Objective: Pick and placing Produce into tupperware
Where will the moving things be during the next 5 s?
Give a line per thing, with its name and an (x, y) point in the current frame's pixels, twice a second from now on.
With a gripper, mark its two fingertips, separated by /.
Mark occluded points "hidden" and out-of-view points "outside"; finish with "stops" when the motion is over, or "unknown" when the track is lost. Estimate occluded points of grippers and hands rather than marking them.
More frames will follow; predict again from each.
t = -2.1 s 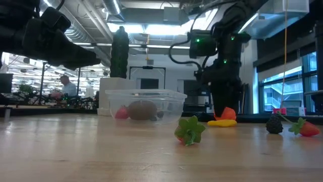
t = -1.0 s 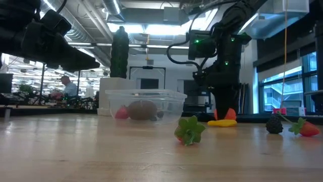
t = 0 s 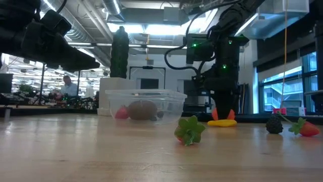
orange-red fruit: (224, 114) (194, 84) (166, 65) (156, 90) (157, 108) (159, 112) stops
yellow fruit slice: (222, 123) (222, 123) (222, 123) (222, 123) (222, 123) (222, 123) (222, 123) (222, 123) (222, 123) (222, 123) (206, 111)
robot's left gripper: (99, 66)/(95, 61) (99, 66)/(95, 62) (99, 66)/(95, 62) (99, 67)/(94, 63) (99, 69)/(94, 65) (98, 70)/(94, 66) (96, 76)/(92, 72) (95, 79)/(91, 75) stops
robot's right gripper: (220, 125)/(224, 124) (188, 90)/(192, 92) (158, 70)/(163, 75) (150, 97)/(155, 99) (150, 98)/(155, 99) (167, 77)/(169, 80) (212, 89)/(205, 91) (221, 119)/(214, 117) (222, 121)/(216, 119) (224, 132)/(220, 129) (203, 112)/(202, 112)

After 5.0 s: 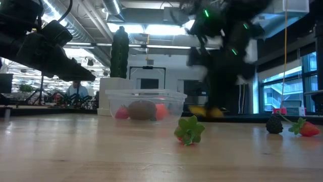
yellow fruit slice: (206, 111) (158, 57) (157, 95) (159, 100) (160, 107) (160, 113) stops
robot's right gripper: (203, 112)/(202, 112) (157, 60)/(157, 60) (156, 98)/(156, 98) (156, 101)/(157, 99) (167, 72)/(168, 74) (191, 65)/(184, 72) (186, 93)/(178, 98) (186, 134)/(178, 130) (191, 140)/(184, 136) (200, 140)/(192, 137) (194, 136)/(190, 134)

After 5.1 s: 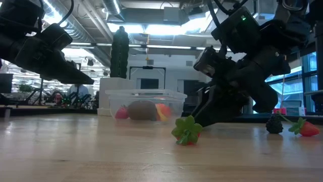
robot's right gripper: (194, 136)/(190, 134) (185, 127)/(183, 126) (155, 63)/(156, 64) (163, 82)/(163, 83) (165, 102)/(165, 101) (164, 102)/(166, 101) (172, 86)/(174, 87) (191, 43)/(191, 51) (234, 78)/(229, 87) (252, 73)/(249, 84) (257, 83)/(259, 91)

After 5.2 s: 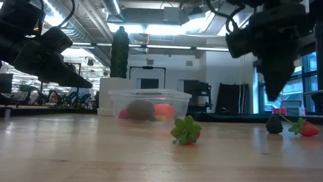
strawberry with green stem: (305, 128) (306, 128) (306, 128) (305, 128) (303, 128) (292, 116) (219, 80) (167, 76) (155, 97) (156, 99) (157, 100)
robot's right gripper: (269, 95)/(271, 102) (297, 108)/(291, 112) (304, 131)/(296, 128) (307, 137)/(298, 133) (306, 136)/(301, 134) (304, 132)/(300, 130) (207, 84)/(208, 84) (147, 78)/(150, 78) (142, 100)/(146, 99) (140, 99)/(145, 99) (149, 76)/(156, 80)

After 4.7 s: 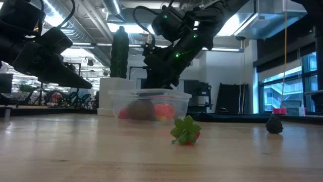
blackberry: (274, 125) (274, 125) (274, 125) (274, 125) (274, 125) (274, 125) (274, 125) (272, 125) (231, 92) (185, 62) (166, 79)
robot's left gripper: (91, 87)/(87, 85) (91, 89)/(86, 86) (89, 91)/(85, 89) (90, 90)/(85, 89) (90, 91)/(86, 88) (90, 91)/(86, 88) (90, 91)/(86, 88) (90, 91)/(86, 88) (90, 91)/(86, 88) (90, 91)/(86, 89) (89, 93)/(85, 91)
robot's right gripper: (139, 98)/(147, 99) (162, 65)/(168, 71) (237, 79)/(226, 87) (266, 103)/(252, 109) (279, 121)/(262, 122) (271, 118)/(255, 120) (273, 134)/(258, 131) (274, 136)/(264, 134) (248, 118)/(245, 118) (177, 50)/(178, 52) (159, 59)/(161, 61)

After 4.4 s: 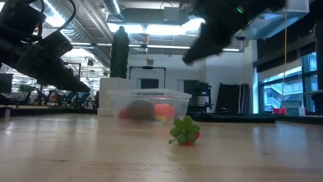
blackberry: (189, 59) (170, 76) (150, 93) (150, 94) hidden hidden hidden hidden hidden hidden hidden
strawberry with green stem: (185, 131) (185, 131) (185, 131) (185, 131) (185, 131) (185, 131) (185, 131) (185, 131) (185, 131) (184, 131) (172, 129)
robot's left gripper: (90, 91)/(86, 88) (89, 93)/(85, 91) (89, 93)/(85, 91) (89, 93)/(85, 91) (89, 93)/(85, 91) (88, 93)/(85, 91) (88, 93)/(84, 91) stops
robot's right gripper: (183, 60)/(184, 62) (163, 47)/(166, 50) (145, 93)/(147, 94) (145, 94)/(148, 94) (143, 92)/(148, 95) (150, 64)/(153, 71) (176, 46)/(165, 60) (181, 40)/(162, 60) (180, 114)/(157, 115) (188, 145)/(169, 136) (171, 129)/(164, 127)

